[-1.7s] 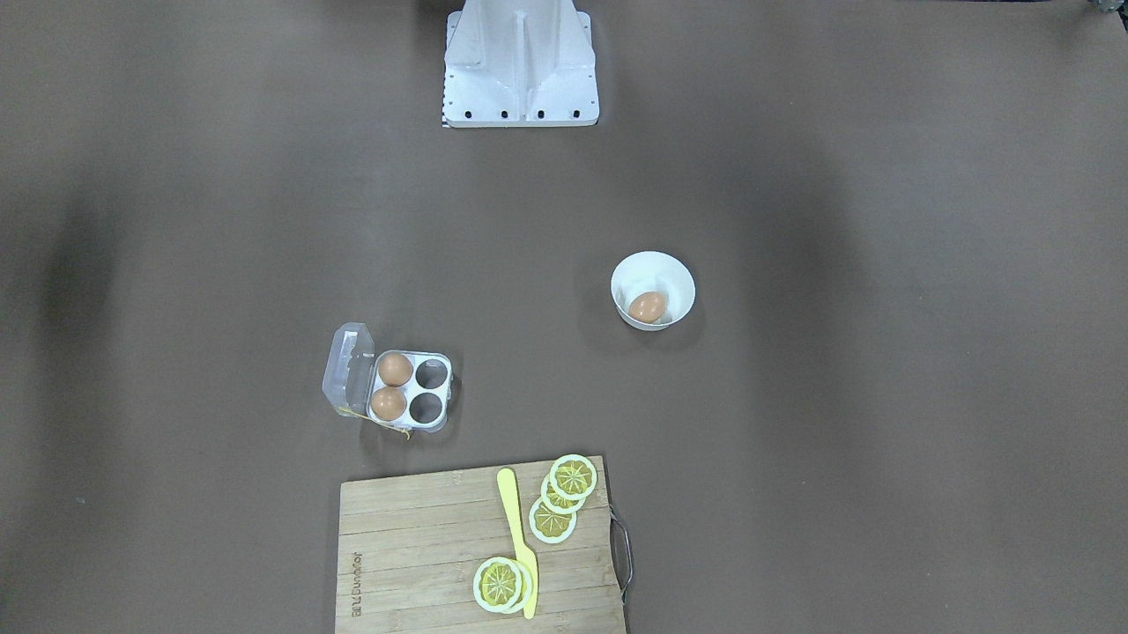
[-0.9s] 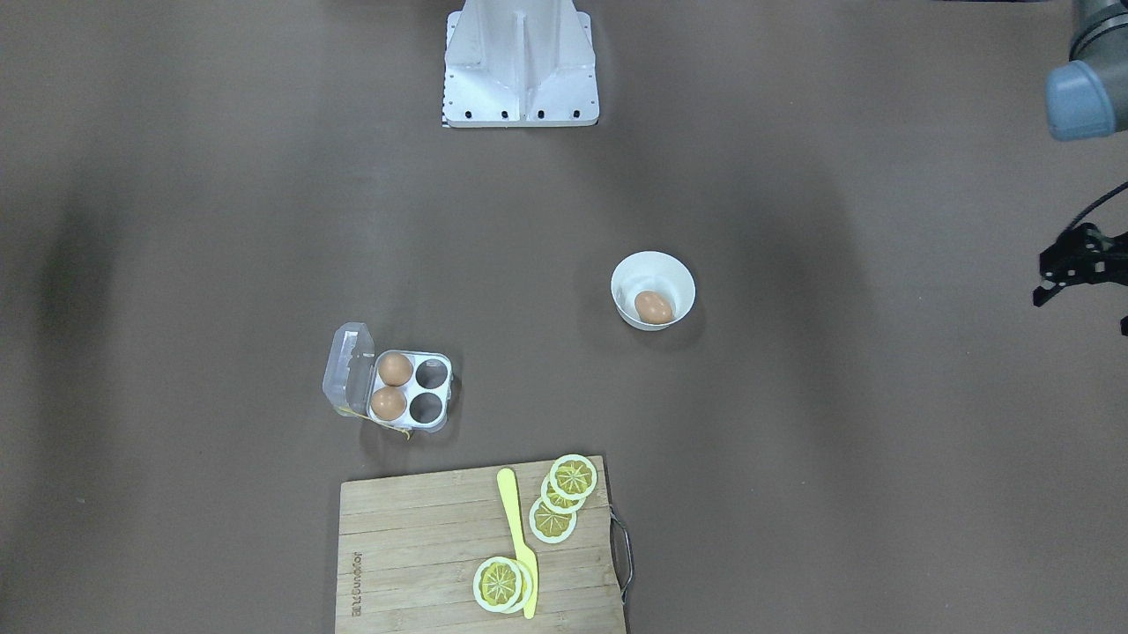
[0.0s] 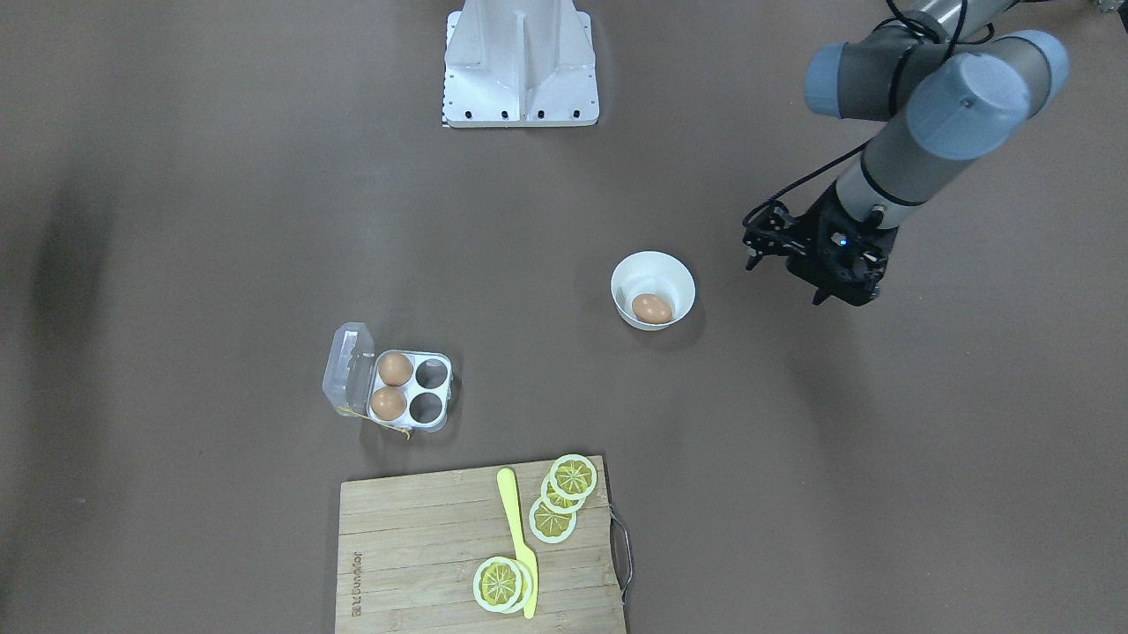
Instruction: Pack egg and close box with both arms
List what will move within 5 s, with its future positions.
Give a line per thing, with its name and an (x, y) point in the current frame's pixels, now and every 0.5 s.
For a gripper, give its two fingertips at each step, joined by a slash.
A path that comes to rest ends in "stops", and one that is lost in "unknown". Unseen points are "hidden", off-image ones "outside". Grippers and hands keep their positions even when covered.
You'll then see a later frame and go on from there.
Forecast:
robot's left gripper: (822, 301)/(761, 269) (734, 283)/(675, 257) (710, 292)/(650, 272) (696, 298)/(645, 282) (685, 302)/(636, 286) (682, 307)/(634, 292) (675, 304)/(629, 289) (673, 307)/(630, 292) (674, 323)/(632, 308) stops

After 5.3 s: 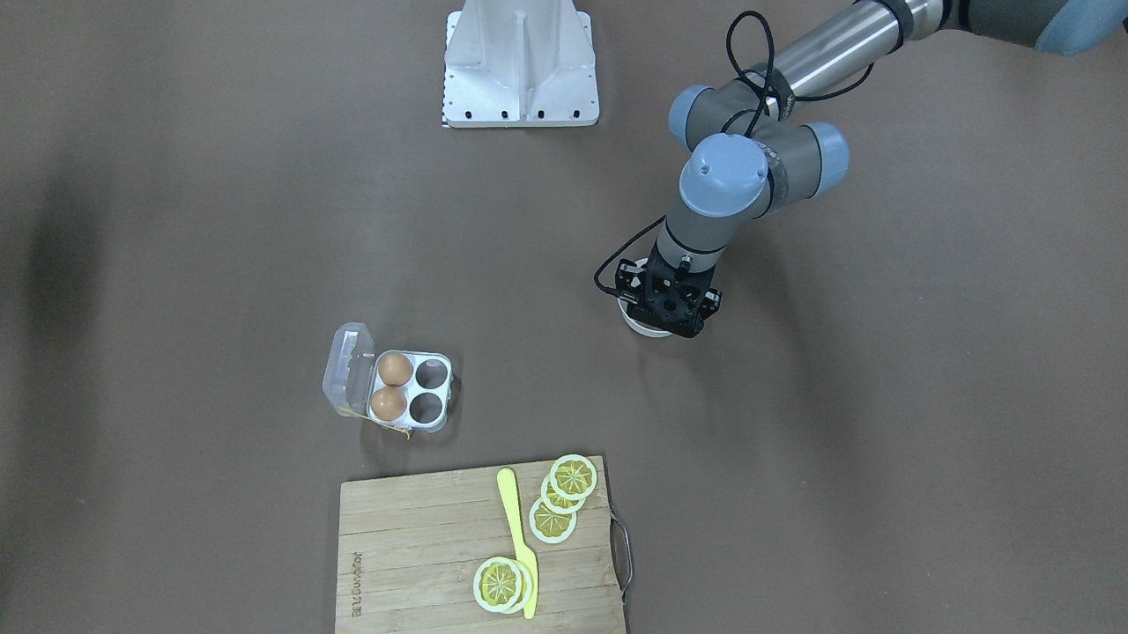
brown egg: hidden (661, 324) (661, 325) (662, 325) (660, 324) (645, 320) (617, 313) (575, 317) (515, 334) (456, 350) (432, 361)
robot's left gripper: (670, 327)/(634, 314) (682, 331)/(636, 316) (686, 334)/(641, 319) (685, 332)/(649, 320) (679, 329)/(650, 319) (673, 317)/(643, 306) (656, 311)/(624, 299) (580, 340)/(547, 327) (491, 360)/(456, 347) (445, 370)/(407, 357) (446, 383)/(408, 372)

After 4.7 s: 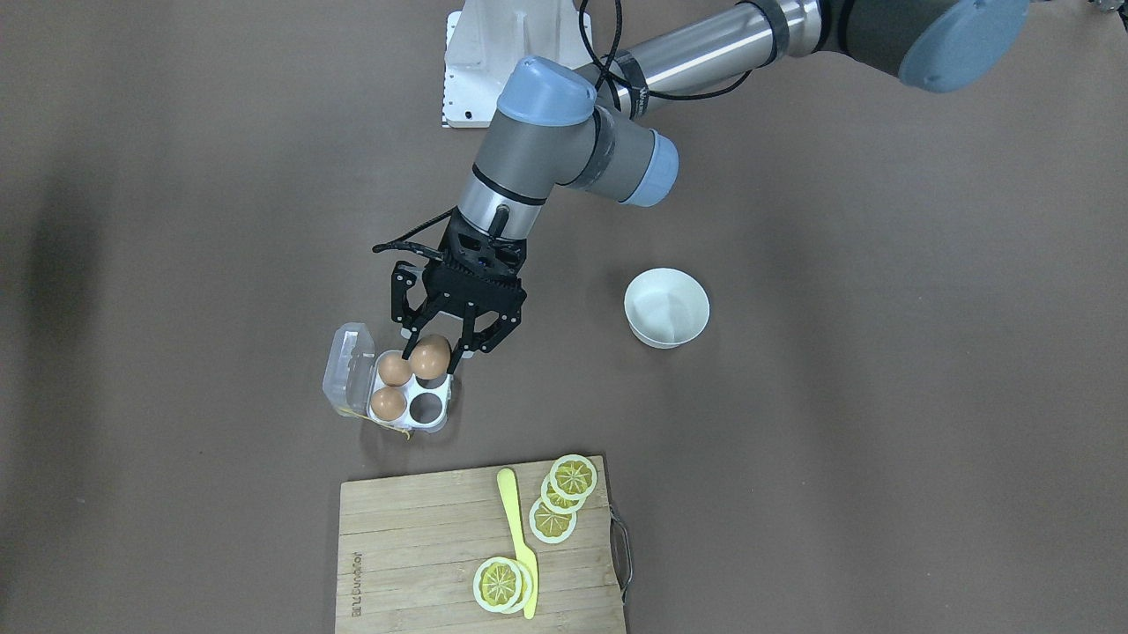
brown egg: (430, 358) (434, 363) (437, 369) (440, 374) (437, 377) (432, 386) (427, 395) stops
robot's left gripper: (443, 378)/(405, 366) (448, 384)/(411, 374) (457, 384)/(421, 374) (458, 385)/(423, 375) (453, 385)/(417, 376) (460, 380)/(399, 364) (476, 385)/(407, 365) (576, 400)/(508, 376) (765, 410)/(689, 378) (929, 413)/(849, 375) (998, 399)/(916, 360)
robot's right gripper: outside outside outside outside outside outside outside outside (42, 340)/outside (184, 334)/(146, 355) (281, 320)/(251, 343)

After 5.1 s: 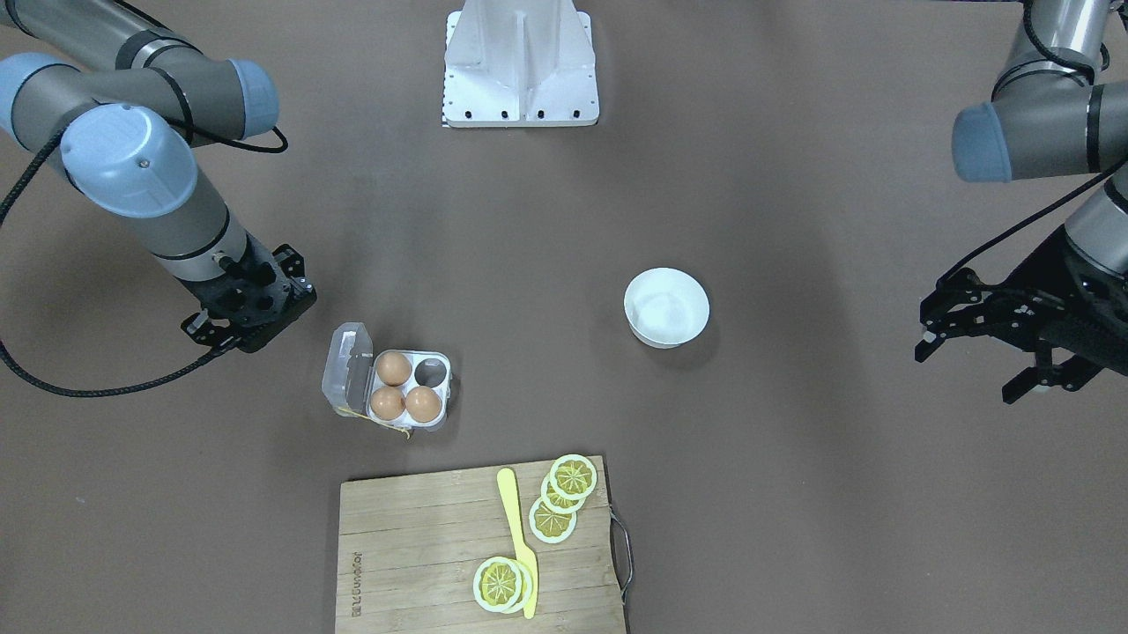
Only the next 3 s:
robot's left gripper: (1003, 395)/(921, 356) (1010, 388)/(928, 350) (1012, 381)/(930, 343) (1038, 362)/(956, 330) outside/(1049, 307) outside outside
robot's right gripper: (301, 322)/(272, 346) (337, 356)/(309, 382) (370, 358)/(340, 386) (325, 357)/(268, 401) (141, 390)/(52, 432) outside outside

